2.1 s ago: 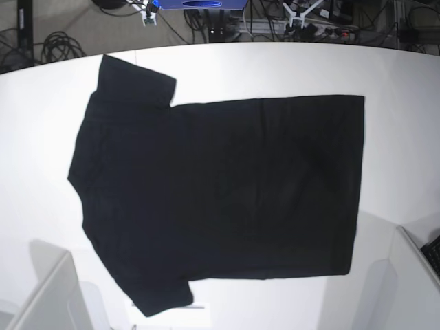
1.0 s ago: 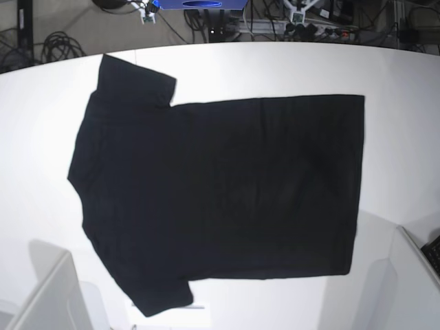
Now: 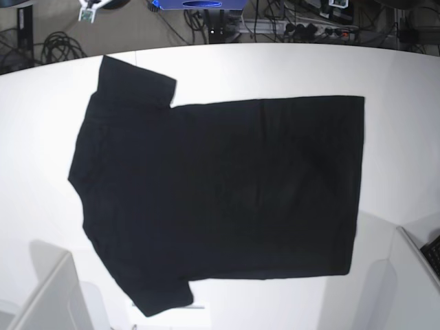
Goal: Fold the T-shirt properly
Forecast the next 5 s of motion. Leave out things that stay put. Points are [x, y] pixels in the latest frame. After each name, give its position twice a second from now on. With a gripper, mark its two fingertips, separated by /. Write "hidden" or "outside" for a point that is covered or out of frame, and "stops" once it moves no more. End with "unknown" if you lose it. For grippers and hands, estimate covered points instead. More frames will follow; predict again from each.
black T-shirt: [211, 187] [211, 187] [211, 187] [211, 187] [211, 187] [211, 187] [211, 187] [212, 184] [212, 177] [209, 160] [210, 162]
robot's left gripper: [325, 15]/[325, 15] [325, 62]/[325, 61] [332, 80]/[323, 79] [357, 79]/[338, 82] [357, 86]/[337, 90] [379, 96]/[363, 106] [365, 108]/[350, 117] [354, 110]/[353, 111] [358, 99]/[358, 99] [357, 77]/[356, 77] [359, 100]/[358, 100]
robot's right gripper: [96, 12]/[96, 12] [82, 79]/[82, 79] [104, 115]/[86, 103] [101, 101]/[86, 91] [107, 98]/[100, 94] [104, 96]/[104, 96] [104, 96]/[104, 96] [104, 96]/[104, 96] [99, 80]/[99, 80] [95, 65]/[94, 65] [91, 95]/[91, 95]

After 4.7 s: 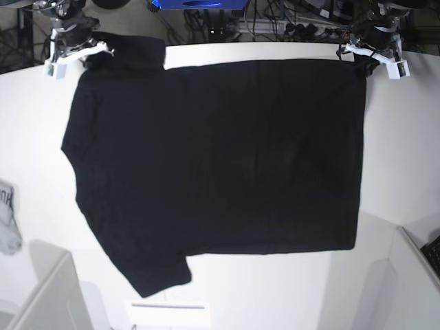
black T-shirt: [209, 156] [211, 167] [212, 178] [212, 187] [213, 195] stops
robot's left gripper: [359, 78]/[358, 79] [353, 113]/[352, 114] [358, 141]/[357, 141] [363, 154]/[362, 155] [365, 165]/[364, 165] [368, 170]/[367, 170] [387, 174]/[355, 190] [396, 136]/[370, 154] [383, 122]/[362, 144] [380, 131]/[361, 153] [372, 138]/[353, 161]
robot's right gripper: [91, 75]/[91, 75] [96, 118]/[96, 118] [97, 157]/[97, 157] [101, 182]/[101, 182] [101, 199]/[100, 199] [99, 200]/[97, 198] [79, 192]/[67, 179] [76, 151]/[69, 135] [85, 149]/[81, 133] [78, 154]/[75, 139] [78, 157]/[75, 142]

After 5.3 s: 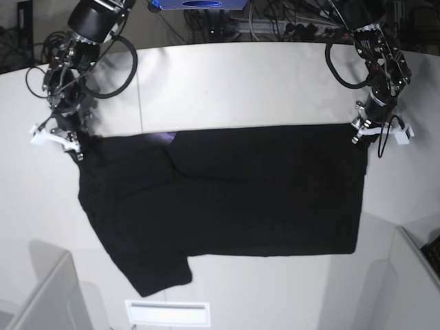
black T-shirt: [213, 195] [212, 184] [211, 172] [216, 152] [223, 134] [223, 128] stops
robot's left gripper: [363, 142]/[358, 148] [360, 136]/[359, 137] [362, 119]/[361, 120] [365, 104]/[364, 104] [377, 83]/[377, 84] [378, 77]/[377, 78] [382, 75]/[374, 82] [428, 90]/[412, 106] [430, 154]/[411, 168] [424, 178]/[402, 189] [425, 178]/[403, 189]
robot's right gripper: [75, 156]/[73, 144] [72, 141]/[72, 140] [68, 122]/[68, 121] [69, 102]/[69, 101] [78, 86]/[78, 85] [77, 76]/[77, 74] [84, 79]/[81, 68] [53, 97]/[48, 82] [70, 161]/[61, 149] [98, 207]/[86, 195] [115, 229]/[100, 216]

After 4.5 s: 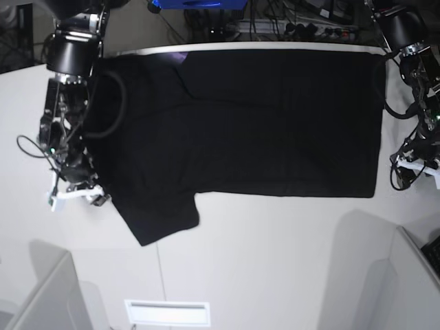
robot's left gripper: [424, 178]/[402, 189] [425, 178]/[403, 189] [425, 180]/[404, 192] [423, 172]/[402, 184] [412, 179]/[392, 192] [382, 199]/[361, 210] [379, 197]/[362, 205] [365, 199]/[364, 200] [360, 207]/[359, 207] [366, 205]/[365, 206] [364, 200]/[363, 200]
robot's right gripper: [98, 207]/[86, 195] [115, 229]/[100, 216] [128, 224]/[110, 216] [127, 218]/[112, 213] [121, 213]/[120, 212] [123, 212]/[122, 212] [123, 213]/[122, 213] [122, 211]/[122, 211] [118, 215]/[117, 214] [117, 216]/[116, 216] [117, 211]/[117, 211]

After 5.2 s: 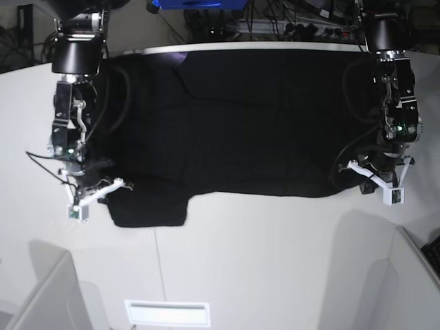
black T-shirt: [222, 126] [222, 124] [225, 115] [224, 109] [225, 103] [226, 99] [228, 95] [229, 93] [229, 93] [229, 93] [229, 103]
robot's left gripper: [362, 193]/[361, 193] [365, 184]/[364, 184] [369, 170]/[368, 170] [375, 154]/[374, 154] [384, 148]/[384, 148] [390, 139]/[389, 139] [390, 125]/[389, 125] [389, 116]/[388, 116] [404, 115]/[386, 115] [397, 115]/[397, 115] [368, 101]/[367, 101]
robot's right gripper: [107, 206]/[106, 206] [106, 195]/[106, 195] [89, 178]/[88, 178] [92, 158]/[92, 158] [87, 147]/[87, 147] [82, 137]/[82, 137] [75, 122]/[75, 122] [78, 104]/[78, 104] [83, 104]/[78, 99] [100, 118]/[100, 118] [103, 112]/[103, 112]

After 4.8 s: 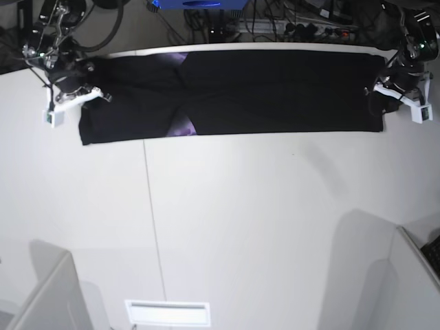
black T-shirt: [229, 93] [229, 114] [228, 135] [229, 144] [229, 144] [234, 144] [239, 143] [245, 142] [239, 142] [228, 143] [218, 143]
robot's left gripper: [383, 110]/[383, 110] [369, 115]/[369, 115] [368, 153]/[367, 153] [390, 149]/[390, 149] [398, 134]/[371, 137] [394, 143]/[368, 149] [370, 149]/[362, 151] [383, 144]/[381, 144] [375, 145]/[372, 145] [329, 146]/[327, 145] [289, 145]/[286, 145]
robot's right gripper: [93, 112]/[93, 112] [101, 132]/[101, 132] [104, 163]/[104, 163] [100, 182]/[100, 182] [113, 163]/[113, 163] [119, 151]/[119, 151] [117, 145]/[117, 145] [123, 149]/[123, 149] [124, 148]/[124, 148] [124, 144]/[124, 144] [124, 144]/[124, 144]

